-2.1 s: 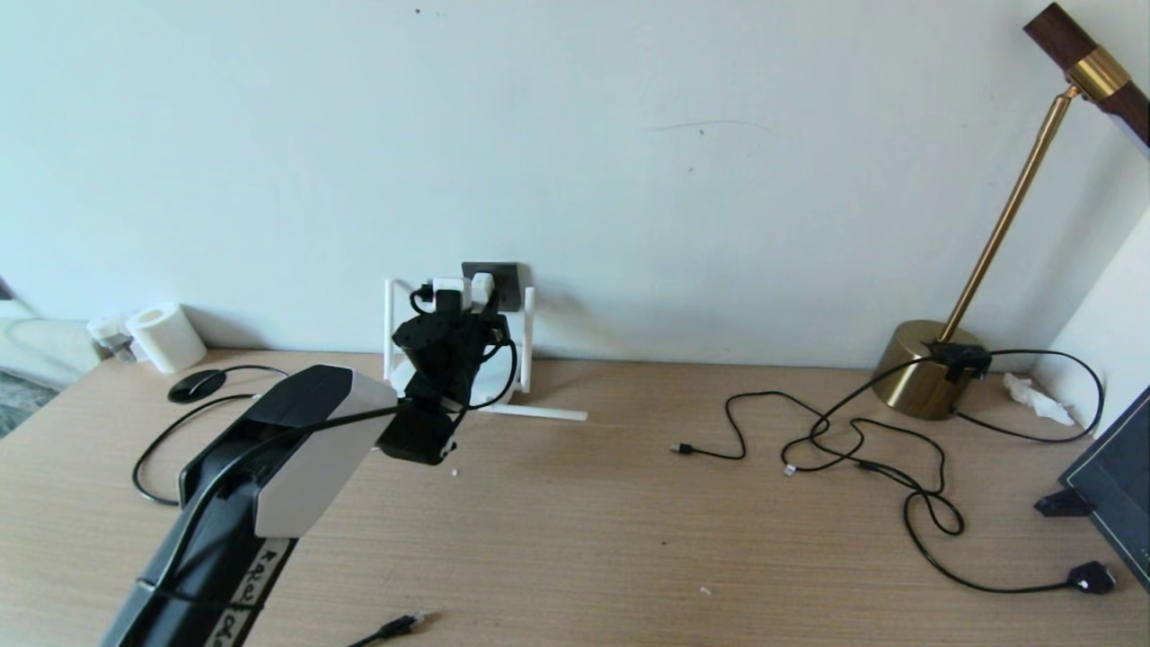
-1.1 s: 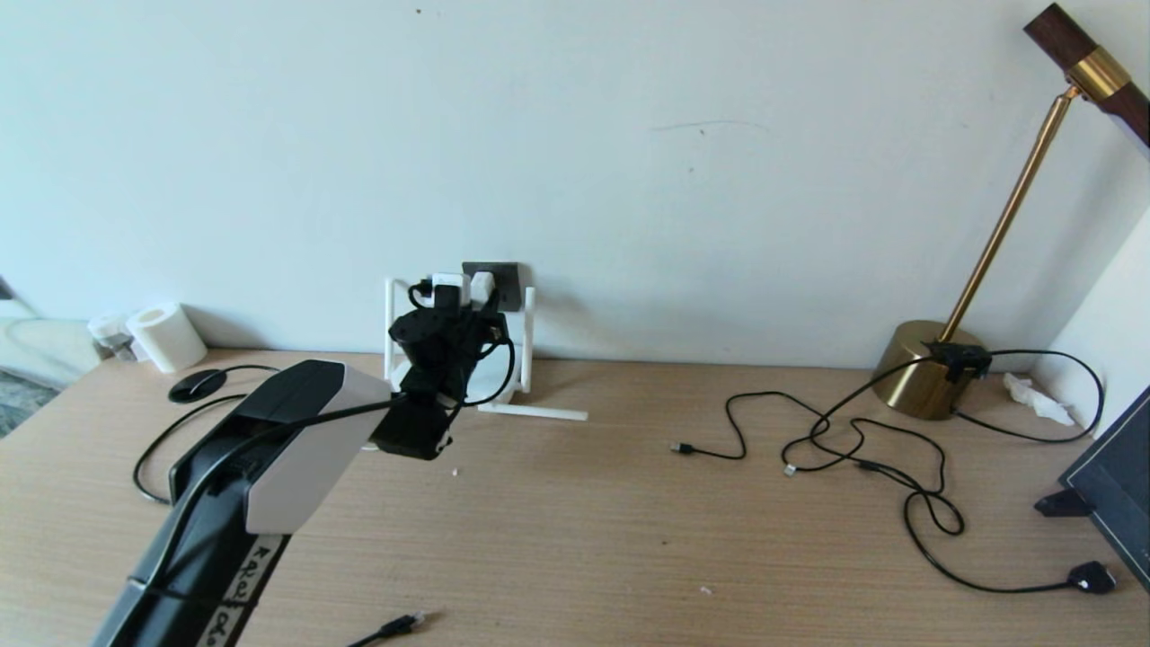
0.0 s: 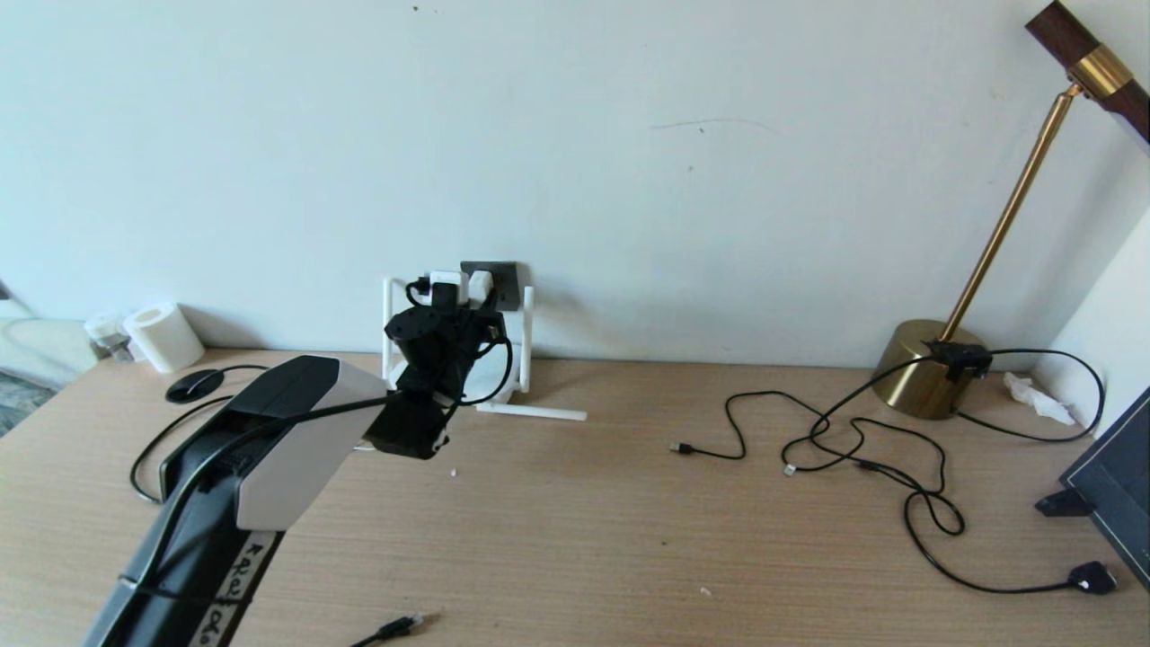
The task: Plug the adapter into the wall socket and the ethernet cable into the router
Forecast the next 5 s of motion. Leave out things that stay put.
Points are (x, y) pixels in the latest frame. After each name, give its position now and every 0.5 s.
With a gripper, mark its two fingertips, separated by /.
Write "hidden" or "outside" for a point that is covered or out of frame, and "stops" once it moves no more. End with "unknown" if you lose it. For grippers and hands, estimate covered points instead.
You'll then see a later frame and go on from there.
robot's left gripper: (477, 284)/(494, 286) (477, 284)/(494, 286) (479, 283)/(496, 285) (481, 284)/(499, 286) (482, 285)/(499, 287) (483, 285)/(500, 287) (475, 282)/(508, 285) (464, 279)/(513, 284) (453, 286)/(512, 292) (440, 269)/(509, 280) (372, 301)/(461, 326)

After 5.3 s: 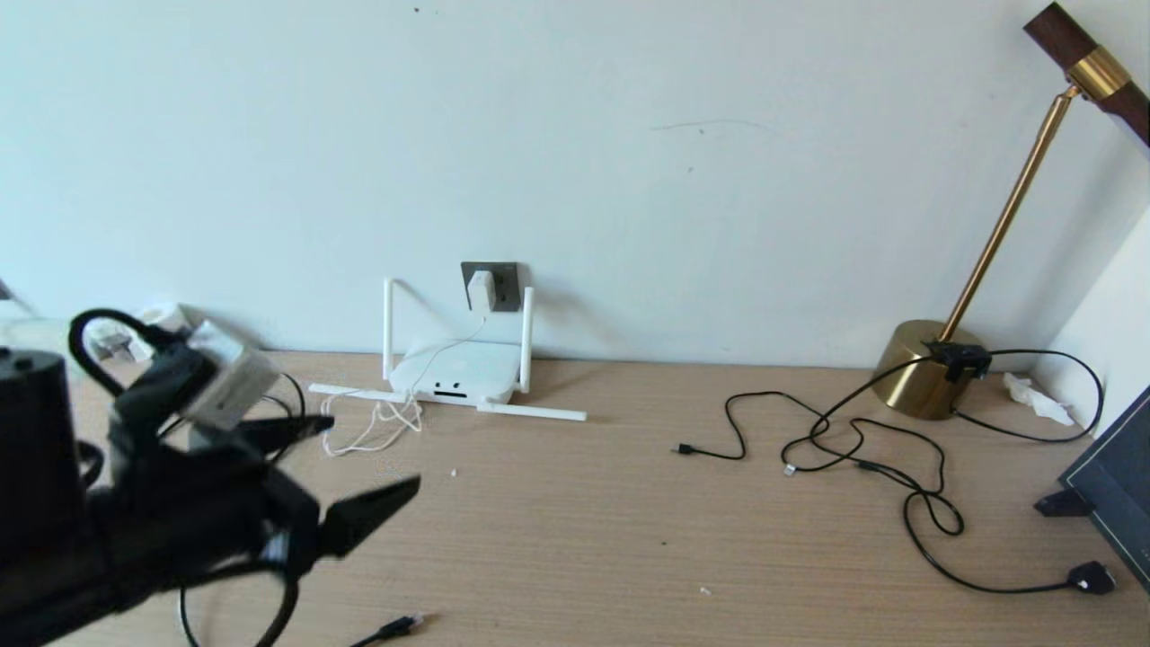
black ethernet cable: (230, 489) (230, 489) (230, 489) (230, 489) (230, 489) (230, 489) (230, 489) (230, 489) (230, 491) (241, 485) (278, 423)
robot's left gripper: (319, 409)/(406, 468) outside (289, 607)/outside (349, 566)/outside (369, 587)/outside (372, 597)/outside (376, 597)/outside (377, 609)/outside outside (387, 596)/(387, 600) (475, 379)/(475, 383)

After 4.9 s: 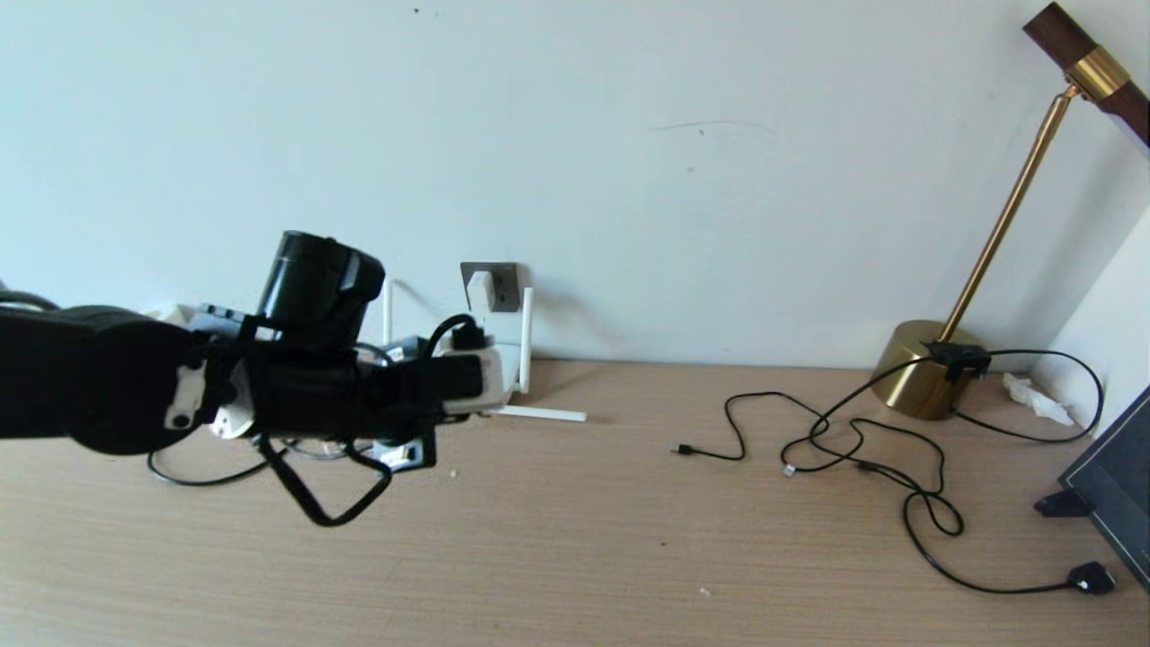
black ethernet cable: (273, 428) (311, 396) (344, 384) (379, 383) (434, 383) (474, 383) (484, 383) (488, 384) stops
robot's left gripper: (462, 405)/(462, 409) (498, 314)/(500, 318) (567, 316)/(567, 320) (631, 316)/(632, 322) (720, 367)/(720, 373) (805, 368)/(805, 374) (820, 377)/(819, 383) (832, 385)/(832, 391) (843, 390)/(842, 396) (849, 395)/(849, 401) (849, 400)/(849, 406)
robot's right gripper: outside outside outside (1102, 487)/(1088, 491) (965, 399)/(967, 404) (925, 422)/(923, 408) (893, 412)/(904, 397) (877, 412)/(892, 399) (876, 411)/(890, 398) (876, 413)/(877, 412) (871, 425)/(872, 423)

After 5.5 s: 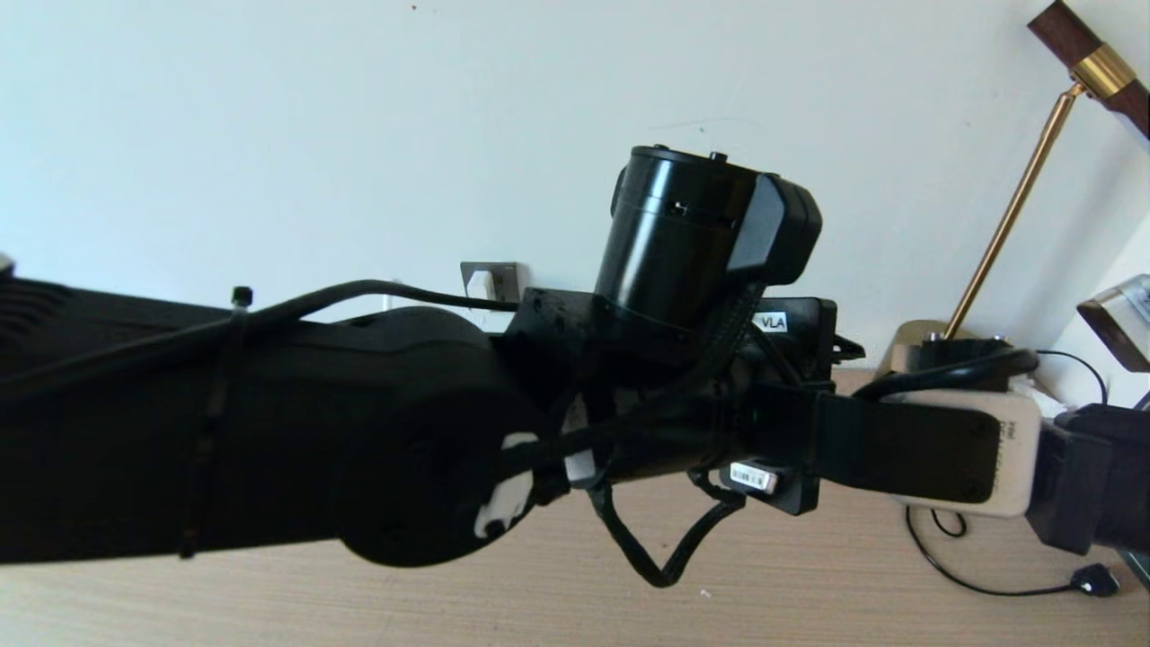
black ethernet cable: (500, 383) (496, 375) (475, 374) (446, 376) (445, 375) (446, 379) (447, 382) (447, 385) stops
robot's left gripper: (873, 345)/(865, 422) (876, 263)/(866, 402) (732, 203)/(737, 356) (682, 169)/(696, 328) (735, 216)/(739, 372) (751, 222)/(752, 378) (750, 222)/(750, 378) (748, 237)/(747, 388) (746, 251)/(744, 400) stops
robot's right gripper: (872, 429)/(874, 428) (879, 374)/(879, 380) (803, 300)/(801, 312) (759, 274)/(757, 286) (760, 276)/(759, 288) (769, 285)/(767, 298) (768, 294)/(766, 306) (768, 302)/(766, 314) (767, 305)/(765, 317) (764, 307)/(762, 320) (753, 314)/(752, 327)

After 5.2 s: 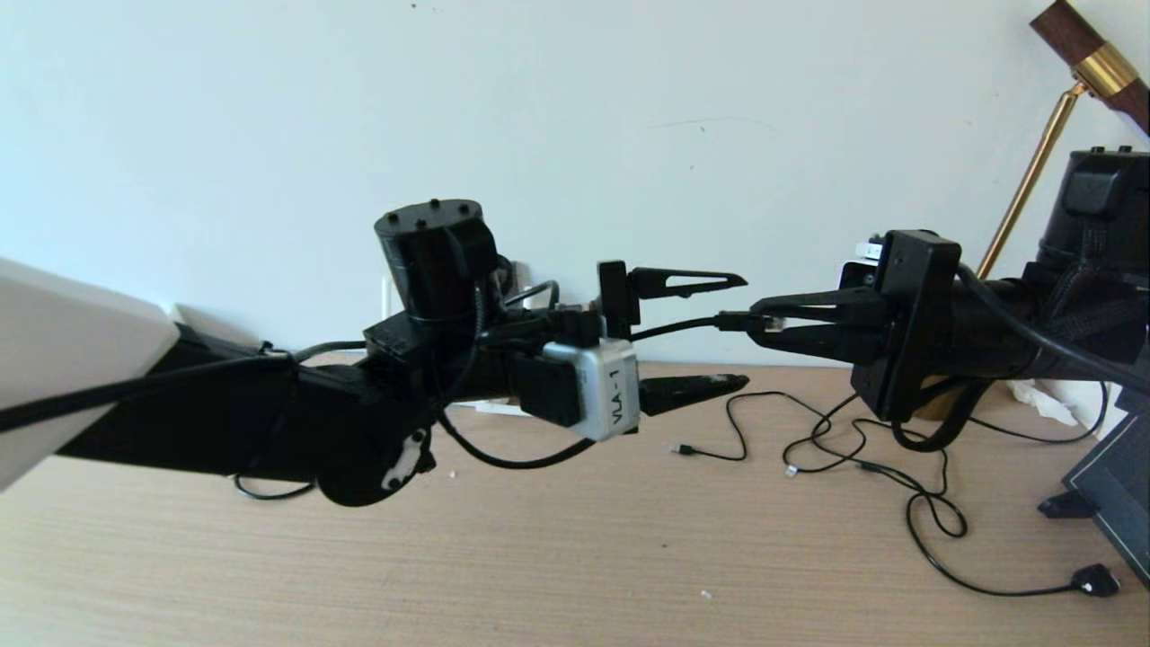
black ethernet cable: (440, 392) (424, 394) (408, 396) (389, 402) (358, 426) (327, 451) (307, 475) (300, 485) (294, 494) (291, 491) (313, 482)
robot's left gripper: (742, 287)/(741, 382) (740, 334)/(740, 345) (738, 340)/(738, 350) (654, 311)/(656, 321) (493, 255)/(499, 257) (441, 352)/(447, 352) (443, 410)/(449, 410) (431, 422)/(437, 421) (423, 447)/(429, 447) (426, 448)/(432, 448) (440, 445)/(445, 444)
robot's right gripper: (753, 314)/(752, 327) (751, 318)/(750, 330) (755, 303)/(748, 355) (832, 244)/(798, 354) (988, 327)/(973, 392) (1085, 562)/outside outside outside stops

